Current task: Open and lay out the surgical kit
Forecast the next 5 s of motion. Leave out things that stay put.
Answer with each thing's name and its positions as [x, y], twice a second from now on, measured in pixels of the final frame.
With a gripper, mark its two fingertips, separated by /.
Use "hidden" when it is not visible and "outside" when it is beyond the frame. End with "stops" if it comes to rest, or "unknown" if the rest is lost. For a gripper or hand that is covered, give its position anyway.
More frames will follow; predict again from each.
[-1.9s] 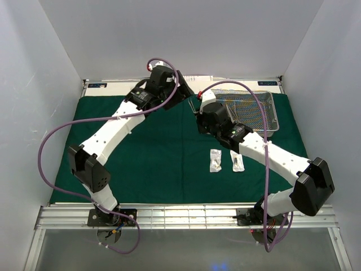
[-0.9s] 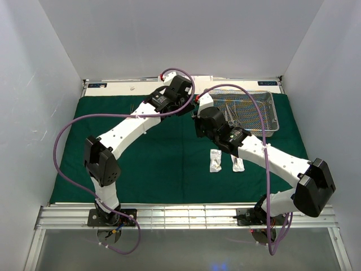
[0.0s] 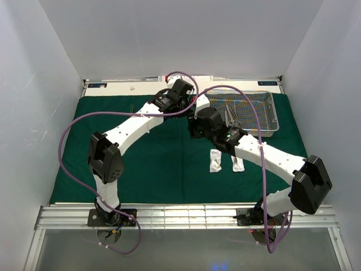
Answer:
silver tweezers: [189, 116] [151, 115] [143, 116] [142, 112] stops
robot's left gripper: [187, 112]/[187, 112] [152, 111]/[152, 111] [143, 113]/[143, 113] [143, 110]/[143, 110] [143, 110]/[143, 110] [143, 110]/[144, 110] [141, 109]/[145, 109] [140, 107]/[146, 107] [133, 102]/[145, 99] [124, 117]/[141, 112] [123, 121]/[140, 116]
robot's right gripper: [188, 127]/[195, 125] [196, 133]/[211, 127] [204, 137]/[220, 132] [205, 139]/[220, 134] [204, 139]/[219, 135] [204, 140]/[219, 135] [205, 139]/[219, 135] [205, 138]/[220, 134] [221, 119]/[236, 117] [236, 115]/[246, 115] [242, 119]/[245, 118]

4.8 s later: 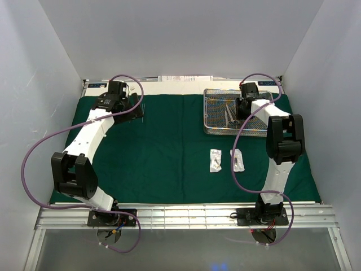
silver tweezers: [236, 112] [236, 112] [236, 112] [236, 112] [236, 112] [237, 113] [237, 113] [238, 105] [212, 104] [194, 111] [192, 112]
robot's left gripper: [123, 121]/[140, 116] [124, 123]/[141, 118] [125, 123]/[142, 117] [126, 123]/[143, 118] [127, 123]/[144, 118] [127, 123]/[144, 118] [127, 122]/[144, 118] [130, 114]/[146, 107] [163, 104]/[176, 96] [184, 109]/[194, 105] [187, 109]/[191, 107]
robot's right gripper: [239, 118]/[244, 118] [243, 119]/[245, 119] [241, 120]/[243, 120] [241, 122]/[243, 122] [240, 123]/[242, 123] [240, 126]/[241, 126] [241, 124]/[241, 124] [244, 108]/[244, 108] [211, 116]/[211, 116] [195, 124]/[195, 124] [194, 124]/[194, 124]

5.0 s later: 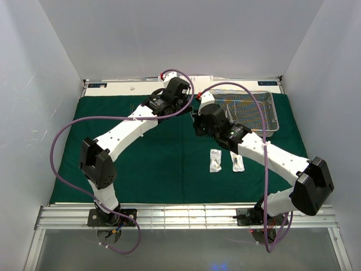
silver tweezers: [192, 112] [191, 113] [190, 114] [189, 116] [181, 117] [161, 117] [160, 115] [158, 111] stops
robot's left gripper: [187, 109]/[191, 107] [186, 109]/[191, 108] [185, 110]/[191, 108] [187, 113]/[187, 113] [183, 113]/[183, 113] [160, 113]/[160, 113] [160, 112]/[160, 112] [159, 108]/[159, 108] [159, 110]/[159, 110] [156, 110]/[160, 110] [155, 110]/[162, 110]
robot's right gripper: [194, 124]/[194, 124] [193, 126]/[193, 126] [192, 126]/[192, 126] [191, 128]/[191, 128] [184, 132]/[195, 128] [191, 136]/[206, 129] [199, 140]/[214, 134] stops

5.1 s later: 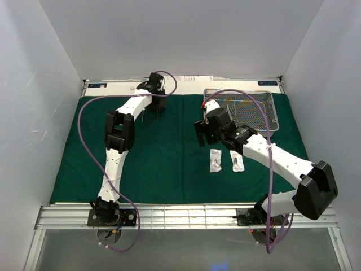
silver tweezers: [233, 114] hidden [233, 114] [234, 114] [234, 113] [237, 108] [229, 102] [205, 107] [193, 111] [189, 113] [187, 115]
robot's left gripper: [154, 110]/[162, 110] [146, 95]/[162, 91] [137, 112]/[155, 108] [136, 113]/[153, 109] [136, 113]/[154, 109] [138, 114]/[155, 109] [147, 107]/[163, 99] [178, 108]/[193, 100] [185, 112]/[196, 106] [187, 111]/[191, 109] [187, 111]/[189, 110]
robot's right gripper: [199, 138]/[215, 133] [218, 114]/[233, 112] [235, 120]/[244, 120] [238, 121]/[241, 121] [237, 121]/[238, 121] [239, 120]/[239, 120] [236, 101]/[236, 101] [205, 116]/[205, 116] [196, 120]/[196, 120] [194, 122]/[194, 122] [193, 124]/[193, 124]

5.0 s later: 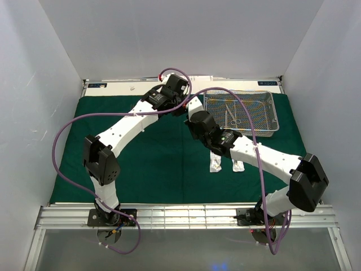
silver tweezers: [187, 115] [185, 115] [181, 115] [168, 117] [169, 114] [169, 111] [169, 110] stops
robot's left gripper: [187, 111]/[189, 110] [188, 112]/[188, 112] [181, 110]/[181, 110] [168, 112]/[168, 112] [169, 110]/[169, 110] [169, 105]/[169, 105] [170, 105]/[170, 105] [171, 106]/[171, 106] [171, 106]/[172, 106] stops
robot's right gripper: [193, 124]/[193, 124] [190, 127]/[194, 125] [190, 132]/[206, 124] [201, 139]/[218, 133] [202, 143]/[218, 137] [201, 144]/[217, 138] stops

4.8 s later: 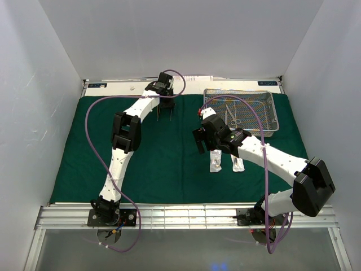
steel surgical scissors: [233, 115] [233, 115] [233, 115] [233, 115] [233, 115] [233, 115] [233, 115] [233, 115] [234, 114] [236, 112] [223, 118]
robot's left gripper: [171, 108]/[173, 108] [170, 108]/[175, 107] [168, 109]/[176, 107] [164, 97]/[177, 94] [144, 100]/[161, 97] [136, 118]/[154, 115] [136, 120]/[154, 116] [138, 120]/[155, 117] stops
robot's right gripper: [200, 146]/[216, 139] [200, 146]/[216, 139] [200, 146]/[216, 139] [202, 143]/[218, 137] [226, 114]/[243, 113] [235, 115]/[245, 114] [234, 118]/[237, 117] [231, 116]/[236, 115] [233, 116]/[233, 116] [235, 112]/[236, 112] [236, 106]/[236, 106]

